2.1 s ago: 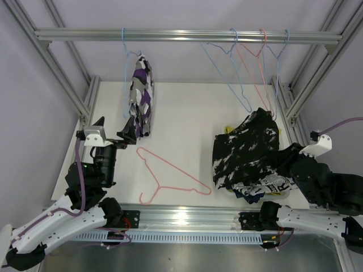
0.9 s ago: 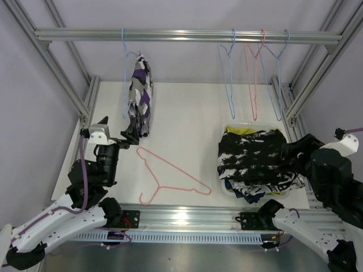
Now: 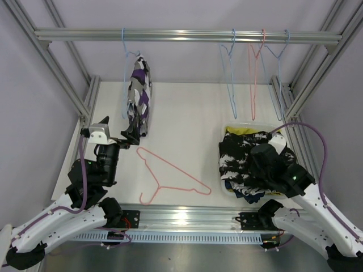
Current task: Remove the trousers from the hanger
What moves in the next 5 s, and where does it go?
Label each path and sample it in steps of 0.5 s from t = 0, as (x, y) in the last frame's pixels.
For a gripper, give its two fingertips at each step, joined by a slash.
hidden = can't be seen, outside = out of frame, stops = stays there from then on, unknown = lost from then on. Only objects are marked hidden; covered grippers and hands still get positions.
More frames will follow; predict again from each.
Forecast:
robot's left gripper: (109, 116)/(135, 117) (109, 116)/(135, 117) (105, 116)/(131, 117) (91, 117)/(116, 115) (76, 121)/(101, 115) (73, 122)/(97, 116) (73, 122)/(98, 116) (73, 122)/(99, 116) (75, 122)/(100, 116) stops
robot's right gripper: (252, 164)/(252, 164) (245, 167)/(245, 167) (250, 142)/(250, 142) (169, 154)/(175, 150) (161, 209)/(164, 201) (152, 220)/(155, 211) (143, 212)/(146, 203) (145, 214)/(147, 205) (146, 211)/(147, 207) (143, 209)/(145, 202) (144, 204)/(146, 194)

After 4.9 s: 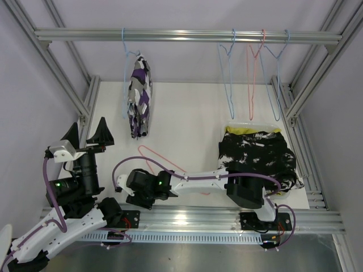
pink wire hanger: (168, 175) (168, 175) (168, 175) (168, 175) (168, 175) (177, 180) (189, 178) (188, 172) (181, 168) (177, 162) (178, 145)
robot's left gripper: (76, 122)/(102, 117) (78, 121)/(104, 117) (79, 121)/(104, 117) (80, 121)/(106, 117) (80, 121)/(106, 117) (81, 121)/(107, 118) (81, 121)/(107, 118) (81, 121)/(107, 118) (82, 121)/(108, 118) (92, 117)/(118, 118) (111, 114)/(136, 120)
robot's right gripper: (143, 205)/(145, 196) (144, 202)/(147, 192) (145, 205)/(148, 195) (145, 204)/(147, 196) (146, 202)/(147, 200) (146, 201)/(146, 201) (155, 191)/(155, 191) (155, 166)/(155, 166) (164, 157)/(164, 157) (172, 139)/(172, 139) (175, 123)/(175, 123)

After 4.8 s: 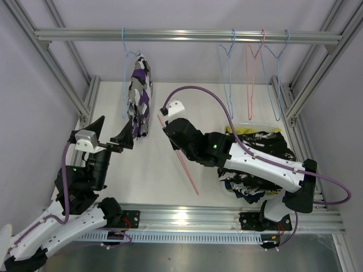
pink wire hanger: (178, 154) (177, 127) (183, 105) (186, 85) (185, 70) (193, 59) (190, 65) (194, 73) stops
robot's left gripper: (105, 115)/(130, 119) (115, 115)/(140, 122) (111, 115)/(136, 121) (108, 115)/(133, 120) (106, 116)/(131, 120) (106, 116)/(131, 121) (105, 117)/(129, 121) (105, 117)/(129, 121) (104, 117)/(129, 121) (99, 116)/(124, 118) (83, 119)/(108, 117)
robot's right gripper: (174, 132)/(174, 132) (177, 102)/(177, 102) (187, 77)/(187, 77) (190, 59)/(190, 59) (192, 44)/(192, 44) (202, 32)/(202, 32) (197, 34)/(197, 34) (193, 33)/(198, 33) (190, 29)/(207, 30) (176, 61)/(195, 56) (142, 79)/(157, 73)

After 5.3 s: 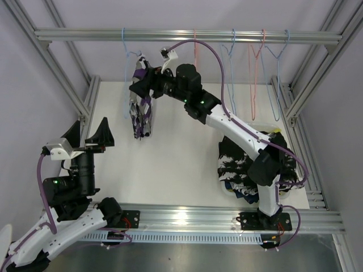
robot's left gripper: (79, 120)/(104, 117) (80, 120)/(105, 117) (82, 120)/(107, 117) (84, 120)/(109, 118) (85, 119)/(110, 118) (86, 119)/(111, 118) (88, 119)/(113, 119) stops
robot's right gripper: (130, 88)/(141, 84) (118, 84)/(127, 81) (109, 86)/(118, 81) (109, 104)/(121, 97) (116, 103)/(128, 93) (115, 90)/(128, 81) (116, 85)/(130, 79) (117, 77)/(123, 75) (114, 80)/(116, 79) (115, 80)/(117, 80) (116, 78)/(118, 77)

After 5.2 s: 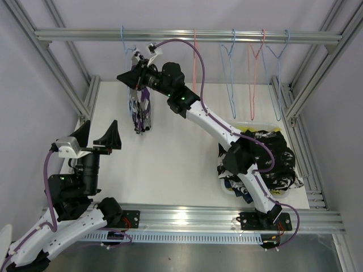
purple camouflage trousers: (140, 93) (141, 94) (139, 96) (136, 102) (138, 129) (140, 141) (140, 141) (140, 141) (140, 141) (141, 137) (142, 148)
blue wire hanger: (130, 73) (130, 73) (130, 74) (133, 78) (136, 129) (138, 152) (137, 153) (137, 153) hidden (139, 148) (142, 168)
robot's left gripper: (90, 120)/(115, 119) (91, 119)/(115, 120) (91, 119)/(116, 120) (92, 119)/(117, 119) (94, 119)/(119, 119) (94, 119)/(119, 119) (92, 119)/(117, 119) (59, 128)/(82, 122) (58, 129)/(81, 122) (63, 128)/(87, 122) (64, 127)/(88, 122)
robot's right gripper: (118, 76)/(120, 76) (120, 75)/(121, 75) (121, 74)/(122, 74) (128, 53)/(129, 52) (154, 17)/(154, 17) (136, 103)/(136, 103) (142, 150)/(153, 133) (139, 168)/(147, 148) (137, 164)/(140, 146) (141, 147)/(141, 147) (146, 129)/(146, 129)

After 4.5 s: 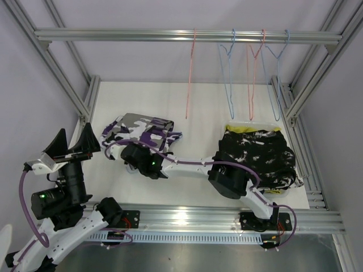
pink wire hanger: (191, 74) (194, 74) (193, 74) (197, 73) (200, 71) (203, 67) (181, 68) (184, 70) (191, 72) stops
purple camouflage trousers: (141, 137) (142, 149) (160, 125) (190, 135) (215, 141) (237, 143) (255, 146) (258, 150) (261, 153) stops
blue wire hanger: (139, 148) (142, 170) (145, 179) stops
robot's left gripper: (63, 128)/(87, 122) (65, 127)/(88, 122) (70, 126)/(94, 121) (74, 125)/(98, 121) (80, 123)/(105, 121) (85, 122)/(110, 120) (89, 121)/(113, 120) (91, 121)/(115, 120) (91, 121)/(116, 120) (76, 124)/(99, 119) (70, 126)/(94, 120)
robot's right gripper: (141, 147)/(141, 147) (148, 127)/(148, 127) (178, 115)/(178, 115) (213, 134)/(213, 134) (243, 133)/(243, 133) (269, 146)/(270, 146) (283, 153)/(283, 153) (293, 146)/(301, 154) (257, 124)/(267, 127) (160, 161)/(169, 154) (152, 202)/(157, 192)

